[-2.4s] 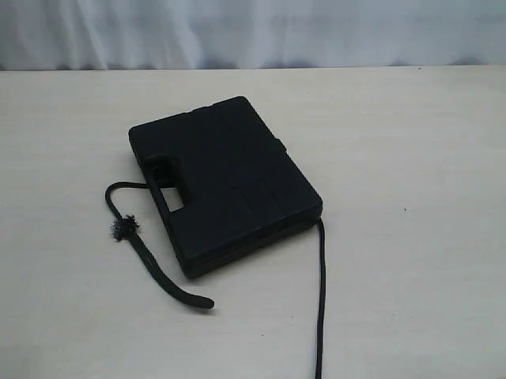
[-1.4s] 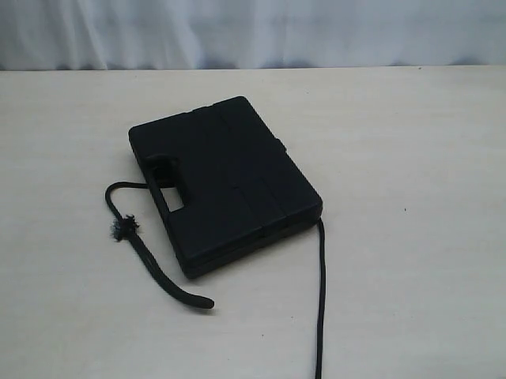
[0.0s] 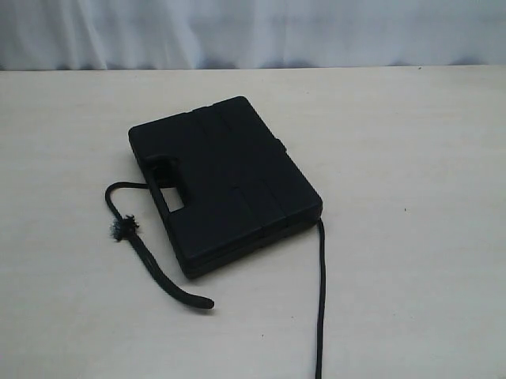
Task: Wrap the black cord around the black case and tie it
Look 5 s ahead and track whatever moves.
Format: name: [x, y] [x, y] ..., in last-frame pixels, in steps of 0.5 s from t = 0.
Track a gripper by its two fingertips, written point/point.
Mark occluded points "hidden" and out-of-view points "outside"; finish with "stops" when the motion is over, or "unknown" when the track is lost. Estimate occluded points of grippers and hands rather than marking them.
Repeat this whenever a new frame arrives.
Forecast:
black plastic case: [225, 186] [225, 186] [225, 186] [225, 186] [225, 186] [225, 186] [223, 188] [230, 196] [234, 192] [235, 190] [240, 193]
black cord: [215, 257] [215, 257] [215, 257] [215, 257] [215, 257] [215, 257] [216, 256] [223, 258] [226, 259] stops
robot's left gripper: outside outside [34, 173]/[34, 173] [72, 176]/[73, 176] [126, 202]/[144, 204] [139, 194]/[170, 191] [145, 201]/[175, 198] [162, 203]/[174, 198] [167, 173]/[181, 168] [170, 168]/[184, 162] [178, 174]/[192, 167]
robot's right gripper: outside [441, 78]/[444, 78] [423, 64]/[426, 63] [394, 183]/[397, 181] [340, 200]/[342, 199] [339, 190]/[341, 189] [338, 188]/[341, 187] [339, 188]/[348, 185] [320, 168]/[357, 145] [293, 222]/[326, 166] [230, 300]/[261, 241]

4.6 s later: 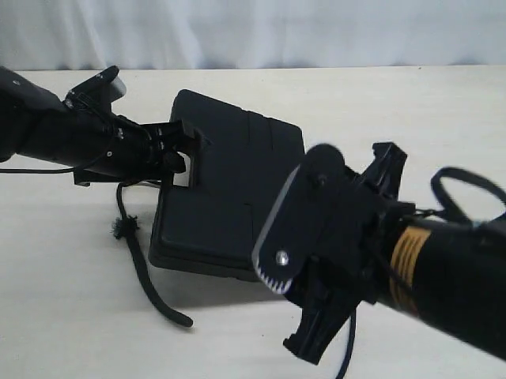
black plastic case: [236, 190] [241, 194] [245, 193] [248, 186] [248, 181] [251, 173] [254, 169] [258, 163] [257, 159] stops
black cord: [226, 259] [228, 260] [228, 260] [229, 259] [227, 259] [225, 259] [225, 259] [225, 259] [226, 260] [225, 245] [221, 203]
robot's left gripper: [172, 169]/[186, 163] [180, 174]/[193, 167] [185, 172]/[198, 164] [191, 163]/[205, 155] [189, 160]/[202, 152] [190, 147]/[203, 137] [185, 149]/[213, 135] [126, 177]/[124, 216] [131, 219]/[109, 248] [115, 215]/[113, 222] [76, 156]/[79, 159]
robot's right gripper: [274, 251]/[305, 190] [227, 303]/[256, 239] [216, 311]/[248, 229] [241, 286]/[262, 218] [215, 270]/[244, 209] [227, 231]/[256, 188] [238, 220]/[274, 184] [249, 211]/[288, 181] [243, 223]/[284, 194] stops

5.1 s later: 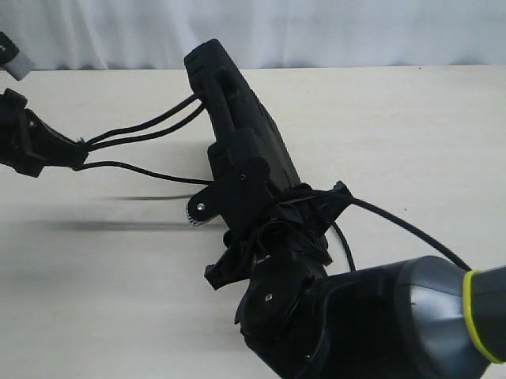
black cord: [221, 195] [222, 199] [234, 201] [234, 185] [225, 169] [222, 167] [233, 173] [251, 181] [265, 179] [280, 180] [277, 183]
robot's left gripper: [83, 154]/[87, 158] [90, 166]/[94, 170] [116, 178]/[120, 182] [106, 149]/[111, 153] [89, 81]/[94, 89] [75, 57]/[82, 66] [110, 61]/[116, 71] [157, 121]/[163, 127] [177, 119]/[184, 124] [207, 133]/[213, 139] [201, 144]/[206, 151]
robot's right gripper: [243, 224]/[284, 197] [243, 224]/[285, 197] [243, 224]/[285, 197] [243, 223]/[285, 196] [243, 224]/[285, 197] [245, 225]/[287, 200] [245, 226]/[287, 200] [242, 228]/[285, 202] [240, 229]/[283, 204] [245, 235]/[294, 206] [223, 240]/[296, 203]

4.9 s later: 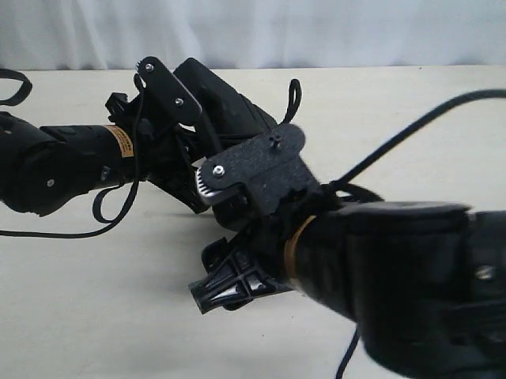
black plastic case: [255, 162] [255, 162] [255, 162] [255, 165] [242, 199] [235, 219] stops
black cord: [277, 183] [277, 183] [277, 183] [274, 183] [269, 193] [266, 199] stops
robot's left gripper: [201, 144]/[206, 151] [201, 144]/[206, 151] [201, 145]/[206, 151] [196, 150]/[204, 159] [143, 118]/[162, 142] [175, 124]/[192, 150] [201, 103]/[216, 121] [229, 111]/[237, 119] [207, 95]/[215, 104] [229, 122]/[247, 144] [223, 113]/[247, 135]
robot's right gripper: [217, 257]/[286, 219] [330, 110]/[378, 122] [279, 100]/[300, 113] [267, 93]/[270, 96] [245, 76]/[247, 80] [232, 78]/[235, 81] [231, 78]/[234, 81] [231, 78]/[234, 81] [234, 76]/[237, 79] stops

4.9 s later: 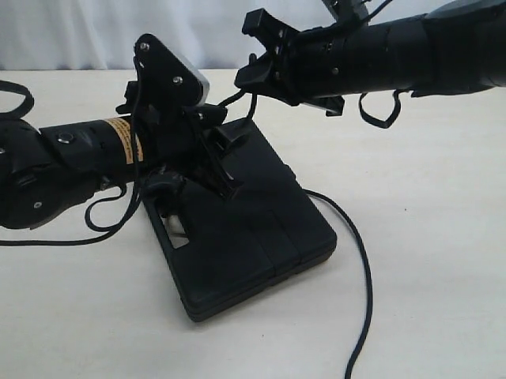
robot's left gripper: [225, 115]/[249, 137] [218, 105]/[243, 128] [234, 146]/[255, 174] [191, 97]/[215, 121] [215, 100]/[237, 121] [229, 103]/[235, 109] [224, 117]/[226, 118] [210, 112]/[212, 113] [209, 116]/[210, 117] [207, 121]/[208, 122] [206, 121]/[208, 123]
robot's right gripper: [236, 78]/[239, 81] [236, 80]/[239, 82] [239, 78]/[242, 81] [241, 77]/[244, 79] [242, 76]/[245, 79] [243, 76]/[245, 78] [240, 70]/[251, 80] [354, 169]/[386, 156] [411, 336]/[391, 298] [371, 335]/[349, 303] [368, 344]/[348, 319]

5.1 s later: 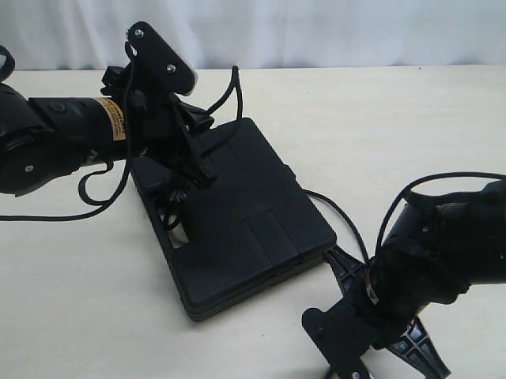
black cord: [263, 201] [266, 196] [270, 161] [271, 157] [265, 161] [262, 166] [258, 168] [253, 164] [256, 169] [260, 180] [264, 186]
robot's left gripper: [206, 121]/[208, 123] [206, 121]/[208, 123] [203, 120]/[204, 122] [216, 109]/[217, 110] [224, 146]/[225, 147] [224, 142]/[225, 143] [224, 141]/[225, 142] [224, 141]/[225, 142] [223, 124]/[224, 125] [222, 137]/[222, 139] [222, 142]/[222, 143]
robot's right gripper: [363, 338]/[354, 326] [376, 274]/[375, 270] [393, 216]/[395, 212] [405, 205]/[408, 202] [378, 191]/[380, 187] [364, 215]/[366, 212] [345, 225]/[346, 221] [332, 217]/[333, 213] [343, 229]/[344, 226] [358, 245]/[363, 227] [301, 227]/[308, 196]

